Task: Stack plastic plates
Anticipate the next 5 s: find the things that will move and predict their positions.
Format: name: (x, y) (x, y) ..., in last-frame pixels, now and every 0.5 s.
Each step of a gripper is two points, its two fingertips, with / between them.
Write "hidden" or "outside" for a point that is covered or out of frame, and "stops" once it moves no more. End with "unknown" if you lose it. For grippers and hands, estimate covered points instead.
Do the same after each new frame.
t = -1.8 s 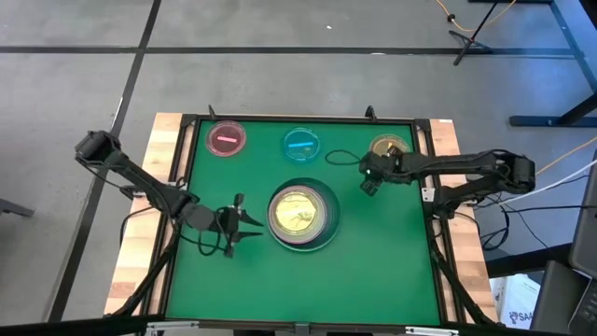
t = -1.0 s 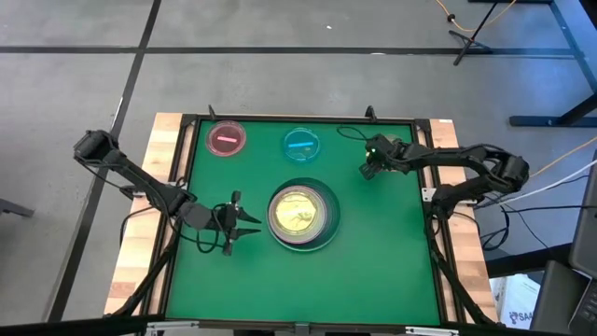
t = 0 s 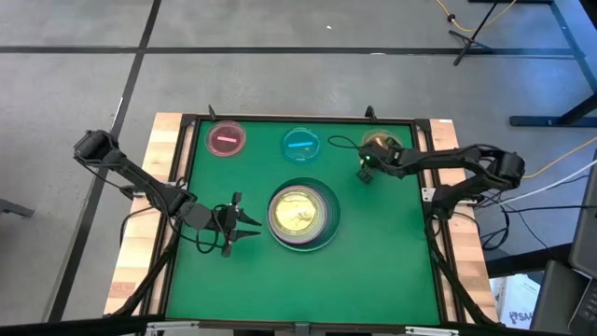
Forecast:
orange translucent plastic plate: (382, 147) (351, 154) (318, 170) (301, 201) (298, 208) stops
robot's right gripper: (369, 158)/(369, 158) (346, 169)/(346, 169) (321, 189)/(321, 189) (306, 222)/(306, 222) (303, 226)/(303, 226) (306, 225)/(306, 215) (320, 162)/(327, 152) (325, 145)/(334, 138) (324, 135)/(332, 131) (311, 139)/(318, 135) (313, 141)/(317, 138)

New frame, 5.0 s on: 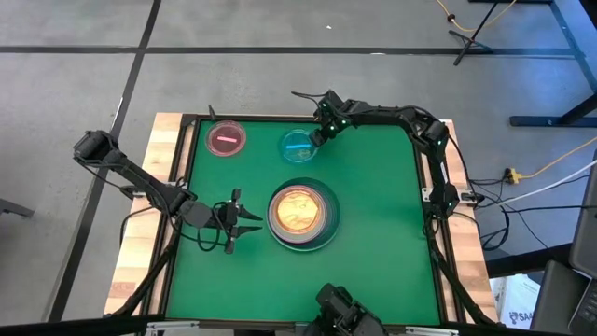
blue translucent plastic plate: (298, 146) (302, 148) (303, 150) (304, 152) (305, 147) (308, 146) (305, 170) (299, 204) (298, 209) stops
robot's left gripper: (263, 221)/(262, 228) (263, 221)/(262, 227) (263, 221)/(262, 227) (263, 221)/(262, 227) (262, 221)/(261, 228) (262, 221)/(262, 228) (262, 220)/(262, 226) (263, 216)/(263, 223) (265, 205)/(265, 213) (249, 166)/(253, 175) (236, 150)/(240, 157)
robot's right gripper: (313, 141)/(317, 138) (317, 138)/(317, 137) (315, 143)/(318, 140) (317, 142)/(317, 141) (316, 133)/(316, 133) (320, 120)/(320, 120) (309, 155)/(309, 155) (303, 181)/(303, 181) (301, 194)/(302, 188) (311, 205)/(309, 192) (339, 229)/(333, 214)

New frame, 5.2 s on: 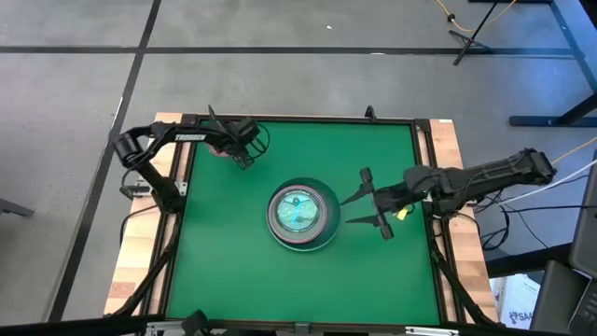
pink translucent plastic plate: (226, 138) (226, 138) (237, 141) (268, 162) (290, 189) (293, 198) (296, 207) stops
robot's left gripper: (236, 147)/(241, 154) (236, 149)/(238, 152) (240, 151)/(240, 151) (262, 178)/(262, 178) (281, 218)/(281, 218) (286, 226)/(286, 226) (285, 223)/(284, 230) (276, 222)/(274, 230) (269, 202)/(268, 210) (250, 189)/(250, 196) (238, 191)/(238, 195)
robot's right gripper: (345, 222)/(340, 206) (345, 220)/(340, 204) (341, 216)/(337, 199) (341, 215)/(337, 199) (341, 215)/(337, 199) (341, 216)/(337, 199) (341, 216)/(337, 199) (337, 219)/(333, 204) (328, 207)/(327, 191) (348, 198)/(348, 184) (363, 197)/(363, 194)

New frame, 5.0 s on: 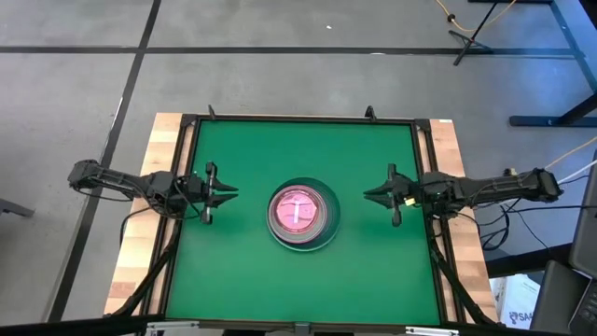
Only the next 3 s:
robot's right gripper: (363, 197)/(363, 194) (376, 189)/(376, 187) stops

